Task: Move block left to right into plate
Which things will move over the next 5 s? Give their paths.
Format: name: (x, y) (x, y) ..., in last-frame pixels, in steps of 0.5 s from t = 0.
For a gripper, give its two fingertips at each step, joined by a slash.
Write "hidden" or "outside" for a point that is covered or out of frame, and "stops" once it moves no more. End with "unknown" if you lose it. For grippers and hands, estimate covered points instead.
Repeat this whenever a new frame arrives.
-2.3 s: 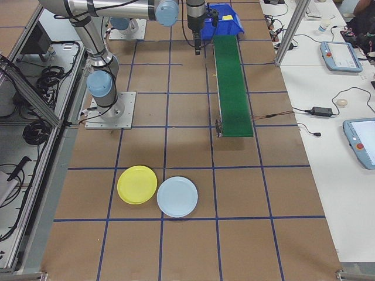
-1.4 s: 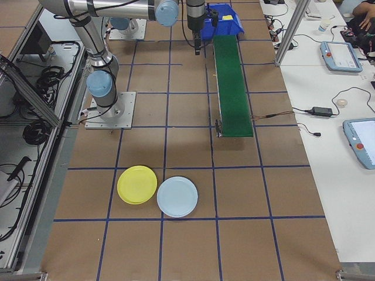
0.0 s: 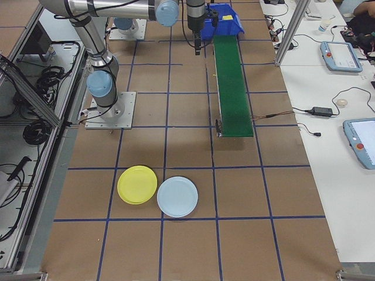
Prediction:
purple foam block: hidden hidden hidden hidden hidden (218, 11) (220, 20) (223, 31) (225, 41) (225, 44) (226, 47)
robot's left gripper: outside/(213, 3) (216, 5)/(219, 12) (216, 15)/(218, 21) (216, 24)/(217, 25) (217, 15)/(217, 16) (219, 5)/(220, 6) (225, 27)/(225, 27) (226, 30)/(227, 38) (225, 17)/(227, 25) (227, 6)/(229, 13) (229, 14)/(232, 20)

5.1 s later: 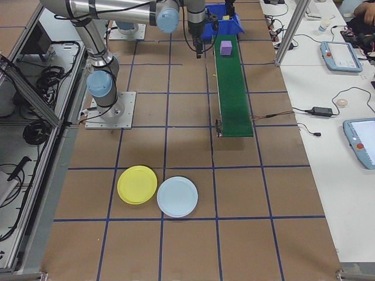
purple foam block: (226, 48) (227, 52) (228, 56) hidden hidden hidden (229, 71) (230, 75) (230, 78) (231, 81) (219, 108)
yellow foam block: (227, 20) (226, 15) (225, 11) (223, 18) (222, 29) (224, 34) (225, 38) (226, 40) hidden hidden hidden
robot's left gripper: (230, 18)/(231, 21) (230, 21)/(231, 22) (229, 10)/(229, 11) (226, 14)/(227, 16) (225, 30)/(225, 35) (227, 28)/(228, 36) (225, 16)/(226, 24) outside/(214, 1) outside stops
robot's right gripper: (196, 47)/(199, 58) (220, 50)/(223, 63) (235, 53)/(236, 67) (239, 60)/(239, 75) (239, 62)/(239, 77) (238, 63)/(238, 78) (236, 64)/(235, 79) (236, 65)/(235, 79) (234, 70)/(233, 79) (234, 78)/(234, 82) (234, 89)/(236, 93)

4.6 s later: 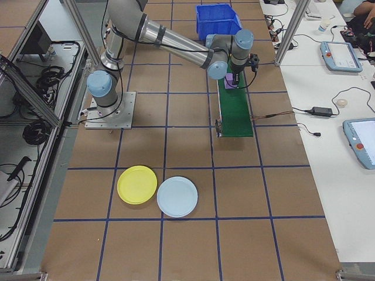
purple foam block: (231, 81) (218, 111) (204, 140) (185, 163) (166, 186) (170, 189) (178, 189) stops
yellow foam block: hidden hidden (227, 56) (228, 60) (228, 64) (229, 68) (230, 72) (230, 76) (230, 81) (231, 86) (231, 90)
light blue plate: (177, 197) (177, 197) (177, 197) (179, 196) (180, 195) (183, 195) (185, 195) stops
robot's right gripper: (234, 78)/(235, 82) (232, 93)/(234, 96) (206, 136)/(208, 140) (168, 176)/(169, 182) (165, 179)/(166, 195) (174, 179)/(175, 197) (187, 173)/(191, 191) (219, 135)/(225, 151) (233, 93)/(235, 108) (236, 86)/(235, 102) (238, 87)/(238, 103)

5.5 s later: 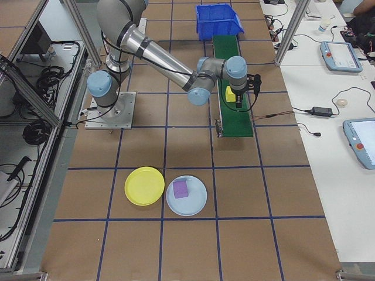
yellow foam block: (232, 94) (233, 99) (234, 104) (233, 110) (210, 132) (176, 159) (149, 182) stops
robot's right gripper: (241, 89)/(240, 105) (239, 90)/(238, 106) (236, 96)/(235, 106) (231, 106)/(232, 113) (222, 128)/(226, 134) (175, 168)/(177, 174) (145, 172)/(146, 186) (148, 168)/(149, 187) (160, 162)/(161, 181) (191, 134)/(194, 151) (207, 90)/(208, 104)

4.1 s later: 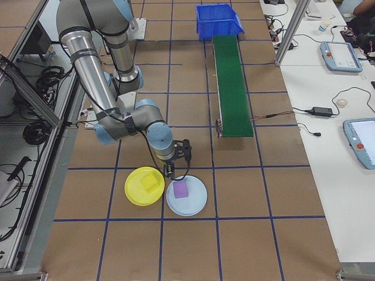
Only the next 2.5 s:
robot's right gripper: (169, 157)/(171, 175) (198, 123)/(201, 139) (209, 79)/(209, 93) (207, 53)/(205, 66) (204, 47)/(202, 59) (203, 47)/(200, 59)

